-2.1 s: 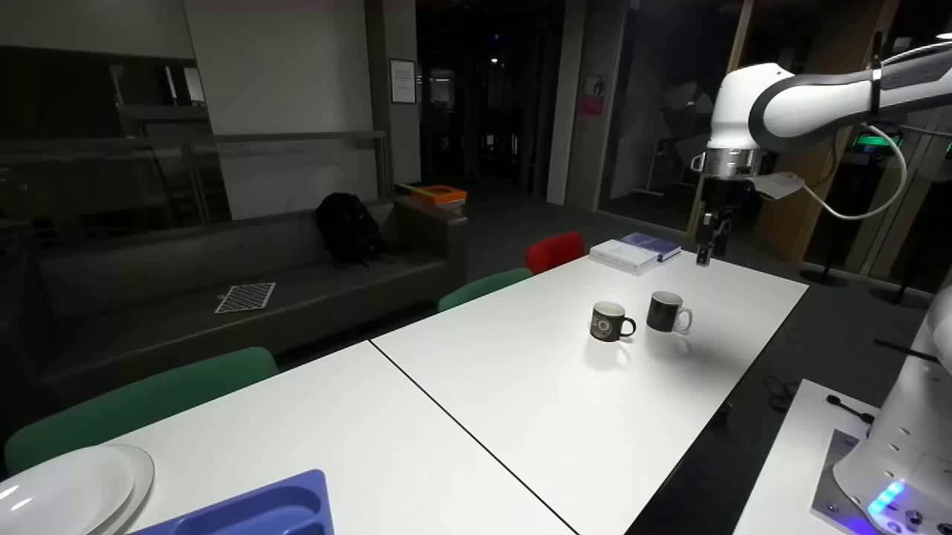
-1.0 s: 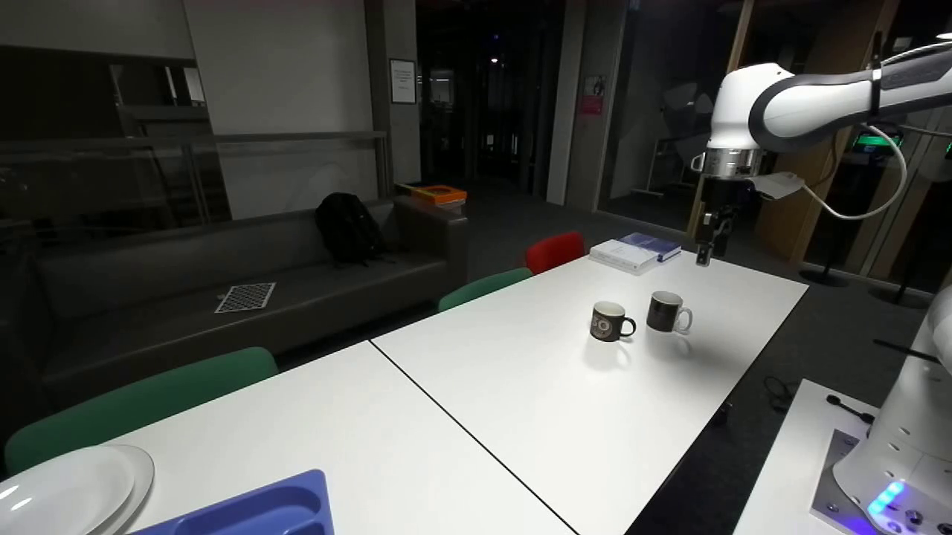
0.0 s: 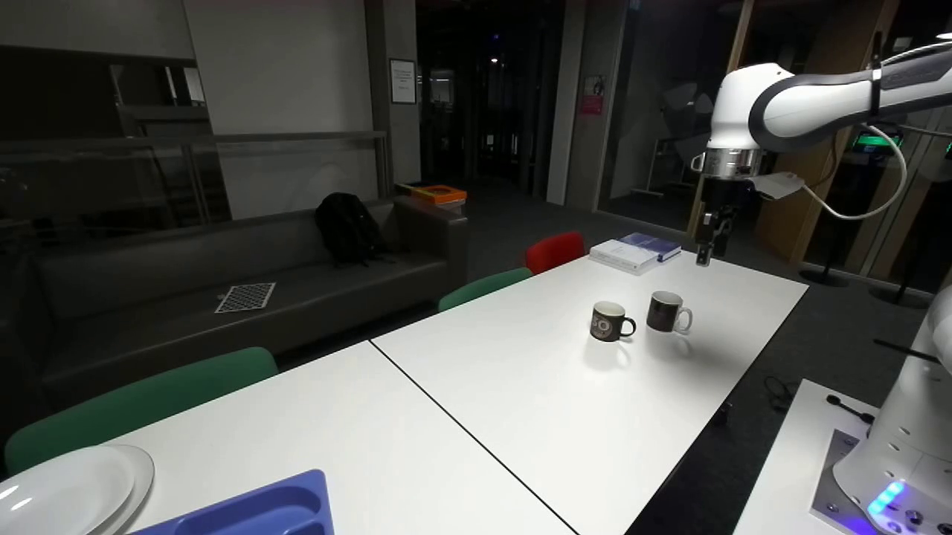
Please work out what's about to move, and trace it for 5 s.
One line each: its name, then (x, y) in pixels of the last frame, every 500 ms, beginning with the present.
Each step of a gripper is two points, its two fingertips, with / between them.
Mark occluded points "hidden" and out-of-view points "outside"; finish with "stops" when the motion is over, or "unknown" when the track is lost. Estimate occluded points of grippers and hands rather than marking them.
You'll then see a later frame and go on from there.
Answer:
gripper: (718, 255)/(701, 265) (718, 255)/(701, 265) (718, 255)/(701, 265) (712, 257)/(696, 267) (702, 292)/(684, 305) (714, 279)/(688, 292) (730, 295)/(702, 305) (738, 308)/(709, 316) (732, 306)/(704, 314) (723, 312)/(701, 323) (724, 316)/(708, 328)

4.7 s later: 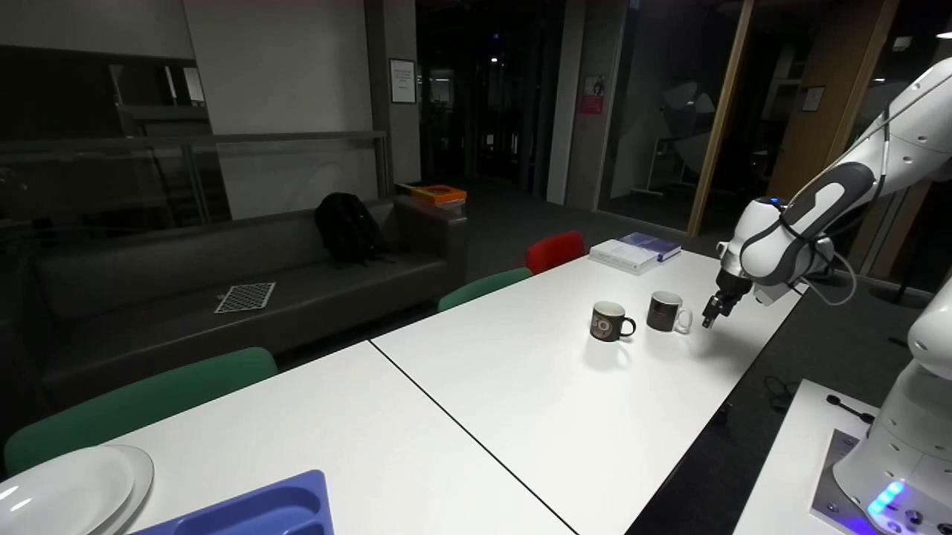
gripper: (723, 315)/(706, 327) (724, 316)/(707, 328) (715, 307)/(696, 319) (704, 320)/(688, 333) (704, 316)/(689, 328) (700, 309)/(685, 321) (697, 310)/(683, 322) (696, 309)/(683, 321) (690, 313)/(681, 321) (685, 320)/(683, 322) (686, 321)/(684, 323)

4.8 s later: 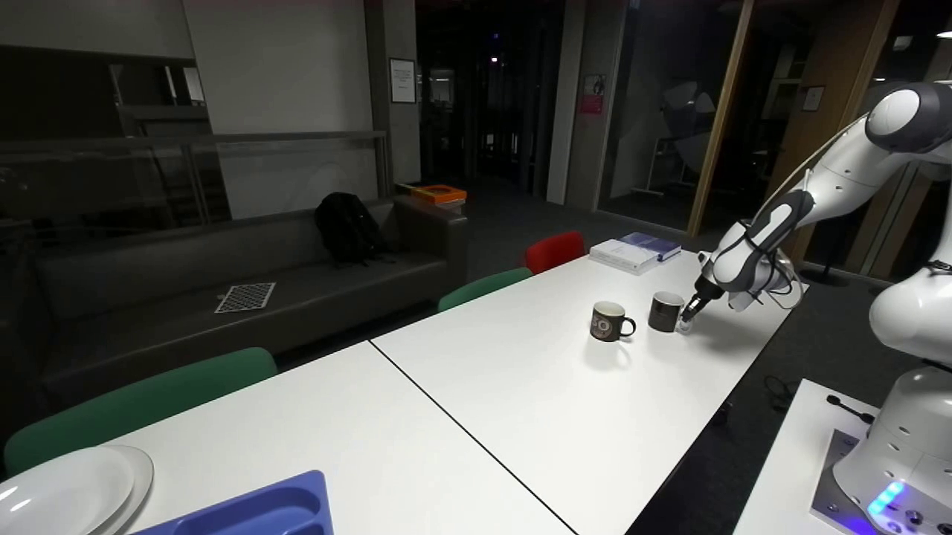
gripper: (685, 321)/(684, 322) (689, 319)/(683, 324) (693, 311)/(681, 321) (691, 306)/(679, 316) (696, 302)/(685, 313) (704, 307)/(693, 317) (699, 309)/(689, 320) stops

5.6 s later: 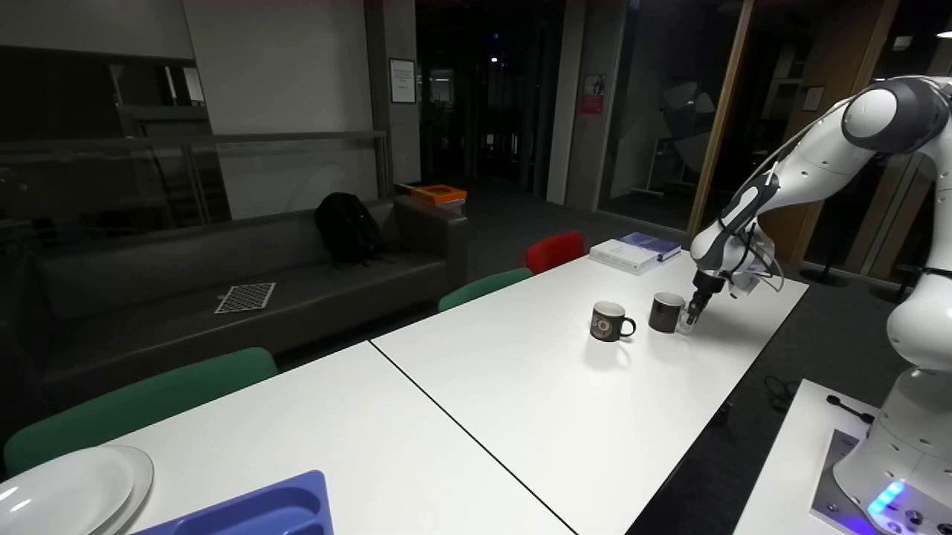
black mug with white handle: (668, 312) (668, 312) (668, 309) (672, 303) (676, 297) (660, 295) (638, 287) (633, 282) stops
gripper: (692, 322)/(690, 324) (692, 322)/(690, 324) (691, 319)/(689, 321) (690, 311)/(687, 314) (702, 304)/(699, 306) (686, 300)/(683, 302) (662, 292)/(660, 295) (655, 287)/(653, 290) stops

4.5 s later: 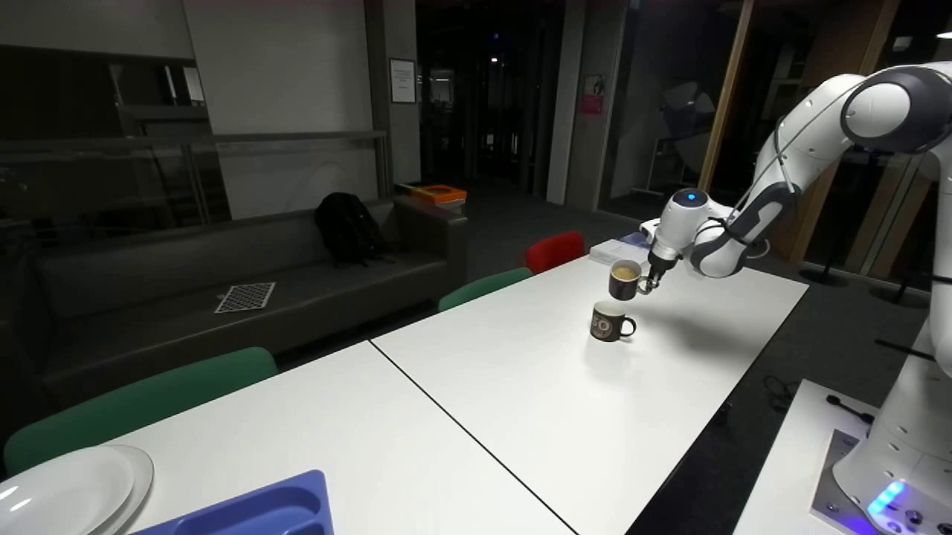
black mug with white handle: (626, 281) (627, 286) (628, 287) (628, 287) (628, 290) (630, 298) (624, 295) (615, 286) (606, 274) stops
gripper: (649, 284)/(647, 289) (650, 289)/(648, 294) (650, 291)/(649, 296) (650, 291)/(649, 296) (650, 292)/(649, 296) (654, 304)/(653, 309) (653, 299)/(652, 304) (639, 289)/(638, 294) (628, 275)/(628, 280) stops

